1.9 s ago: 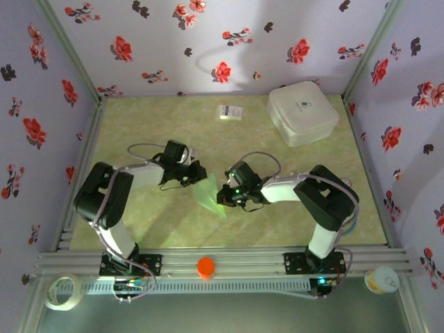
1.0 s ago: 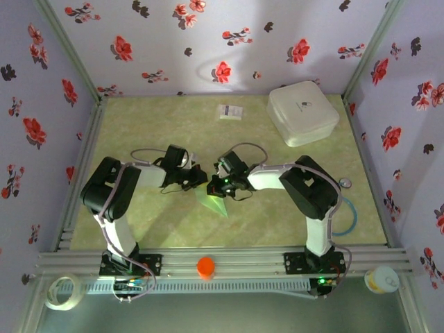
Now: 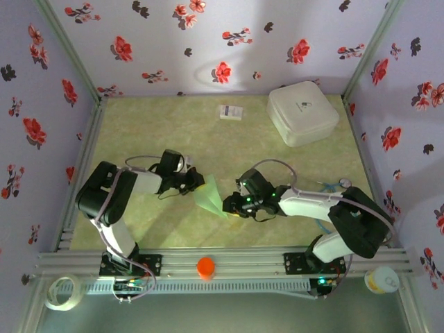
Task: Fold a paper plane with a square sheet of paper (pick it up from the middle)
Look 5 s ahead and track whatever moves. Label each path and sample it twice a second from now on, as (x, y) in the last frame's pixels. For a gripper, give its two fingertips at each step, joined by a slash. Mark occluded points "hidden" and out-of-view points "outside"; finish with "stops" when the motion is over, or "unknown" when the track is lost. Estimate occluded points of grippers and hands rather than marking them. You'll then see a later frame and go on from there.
green folded paper: (209, 195) (209, 195) (208, 195) (208, 195) (209, 194) (217, 183) (239, 163) (245, 163) (240, 173) (237, 183) (235, 185)
robot's left gripper: (205, 183)/(205, 183) (205, 183)/(205, 183) (205, 183)/(205, 183) (205, 183)/(205, 183) (201, 183)/(204, 180) (196, 175)/(201, 171) (183, 173)/(189, 170) (178, 177)/(184, 174) (172, 178)/(178, 175) (166, 182)/(173, 178) (166, 184)/(173, 178)
robot's right gripper: (223, 209)/(229, 211) (225, 214)/(230, 217) (221, 207)/(225, 210) (219, 207)/(221, 208) (219, 206)/(220, 206) (225, 195)/(225, 195) (252, 182)/(253, 182) (263, 176)/(263, 176) (250, 187)/(250, 187) (236, 204)/(240, 200) (220, 207)/(231, 199)

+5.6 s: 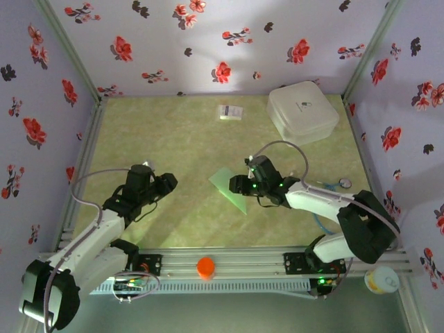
green folded paper: (233, 188) (232, 187) (230, 187) (226, 187) stops
robot's left gripper: (167, 184)/(174, 179) (174, 183)/(179, 180) (178, 184)/(181, 181) (179, 183)/(183, 181) (182, 185)/(186, 183) (183, 185)/(186, 182) (184, 184)/(187, 182) (200, 179)/(202, 177) (220, 182)/(220, 182) (219, 189)/(219, 189) (219, 189)/(219, 189)
robot's right gripper: (231, 185)/(241, 186) (232, 190)/(236, 192) (232, 194)/(236, 197) (225, 193)/(227, 195) (227, 186)/(231, 190) (225, 196)/(229, 197) (226, 193)/(228, 196) (235, 183)/(239, 188) (238, 185)/(243, 190) (236, 185)/(242, 191) (237, 170)/(244, 176)

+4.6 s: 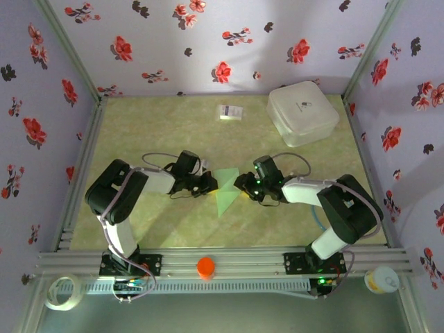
green folded paper: (226, 189) (227, 189) (227, 189) (227, 190) (227, 189) (230, 187) (233, 185) (237, 183) (239, 182) stops
robot's left gripper: (219, 189)/(219, 189) (219, 189)/(219, 189) (219, 189)/(219, 189) (219, 189)/(219, 189) (219, 189)/(219, 189) (219, 189)/(219, 189) (215, 187)/(219, 185) (220, 196)/(229, 198) (224, 197)/(233, 203) (224, 196)/(228, 200) (225, 196)/(228, 199)
robot's right gripper: (236, 185)/(243, 191) (236, 171)/(243, 176) (234, 178)/(241, 182) (234, 181)/(240, 186) (232, 178)/(237, 182) (233, 176)/(236, 179) (238, 182)/(239, 182) (246, 180)/(246, 180) stops

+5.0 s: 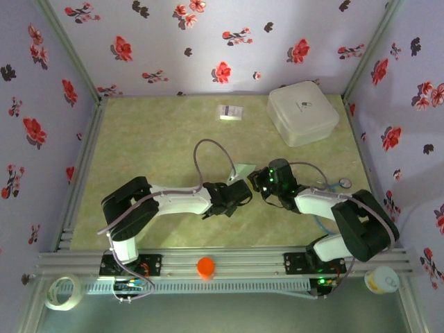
robot's left gripper: (225, 196)/(228, 199) (226, 196)/(229, 198) (225, 196)/(229, 199) (227, 197)/(227, 197) (228, 201)/(228, 201) (235, 201)/(235, 201) (238, 201)/(238, 201) stops
robot's right gripper: (248, 178)/(248, 178) (248, 178)/(248, 178) (248, 178)/(248, 178) (248, 177)/(249, 179) (265, 171)/(271, 180) (257, 175)/(261, 180) (247, 183)/(249, 185) (245, 183)/(246, 183) stops

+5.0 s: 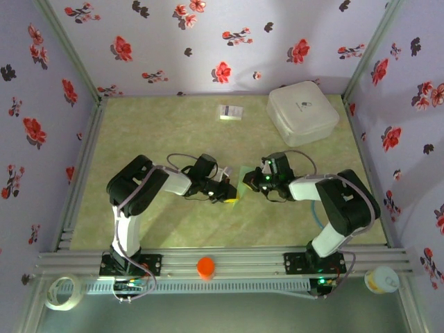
robot's left gripper: (239, 198)/(239, 198) (239, 198)/(239, 198) (238, 199)/(239, 198) (235, 200)/(236, 200) (234, 204)/(235, 203) (234, 204)/(234, 204) (233, 207)/(233, 207) (224, 208)/(226, 208) (239, 188)/(239, 188) (237, 193)/(237, 193) (235, 197)/(235, 197)

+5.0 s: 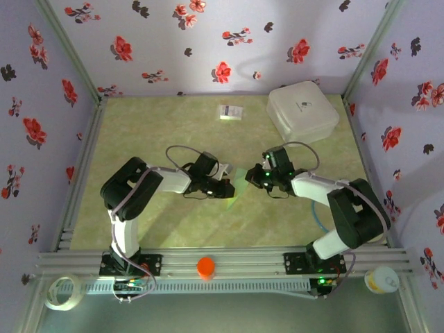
robot's left gripper: (235, 197)/(235, 197) (235, 197)/(235, 197) (235, 197)/(235, 197) (233, 199)/(233, 199) (238, 184)/(238, 184) (241, 190)/(241, 190) (242, 188)/(242, 188) (239, 193)/(239, 193) stops
robot's right gripper: (246, 178)/(247, 179) (238, 186)/(238, 186) (245, 179)/(245, 180) (247, 177)/(247, 177) (246, 177)/(246, 177) (245, 177)/(245, 177) (245, 177)/(245, 177) (244, 178)/(245, 178) (251, 171)/(251, 172) (254, 160)/(255, 161) (245, 179)/(246, 179)

